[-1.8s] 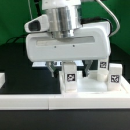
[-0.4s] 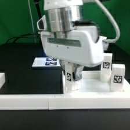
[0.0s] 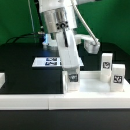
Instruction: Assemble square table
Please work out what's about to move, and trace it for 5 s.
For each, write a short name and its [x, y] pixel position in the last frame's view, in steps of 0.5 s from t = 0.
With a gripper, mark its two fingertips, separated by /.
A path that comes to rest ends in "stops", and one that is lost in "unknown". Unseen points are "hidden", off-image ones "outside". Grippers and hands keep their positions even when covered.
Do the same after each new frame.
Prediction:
gripper: [72, 76]/[73, 80] [67, 75]/[78, 80] [64, 75]/[85, 78] [61, 78]/[87, 77] [68, 77]/[79, 78] [70, 77]/[77, 79] [74, 77]/[74, 81] [72, 75]/[80, 81] [66, 76]/[84, 79] [62, 79]/[88, 77] [67, 78]/[78, 78]

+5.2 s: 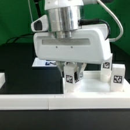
gripper: [68, 77]/[77, 79] [74, 77]/[74, 81] [74, 75]/[74, 83] [65, 77]/[81, 82] [62, 77]/[88, 76] [68, 77]/[81, 77] [70, 76]/[77, 78] [73, 75]/[74, 80] [75, 75]/[71, 80] [75, 75]/[70, 80] [78, 72]/[68, 83]

